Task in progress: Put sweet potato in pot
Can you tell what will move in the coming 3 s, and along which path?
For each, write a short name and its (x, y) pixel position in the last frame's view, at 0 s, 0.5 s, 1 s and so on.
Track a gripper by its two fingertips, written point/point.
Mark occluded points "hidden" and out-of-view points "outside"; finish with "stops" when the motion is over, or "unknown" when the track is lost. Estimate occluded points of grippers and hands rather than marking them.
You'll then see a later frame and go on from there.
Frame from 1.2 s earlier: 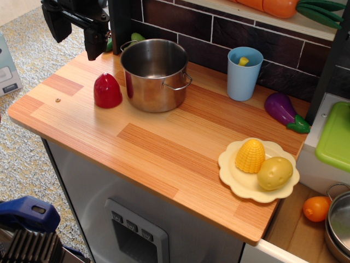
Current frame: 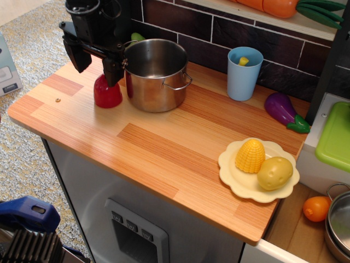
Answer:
red toy sweet potato half: (108, 91) (108, 91) (108, 93) (107, 86) (103, 73) (111, 46) (135, 31)
stainless steel pot: (156, 76) (161, 73) stops
black robot gripper: (83, 71)/(111, 85) (91, 77)/(118, 91) (95, 93)/(121, 105) (92, 96)/(117, 108) (88, 82)/(113, 95) (94, 53)/(121, 68) (117, 36)/(145, 52)

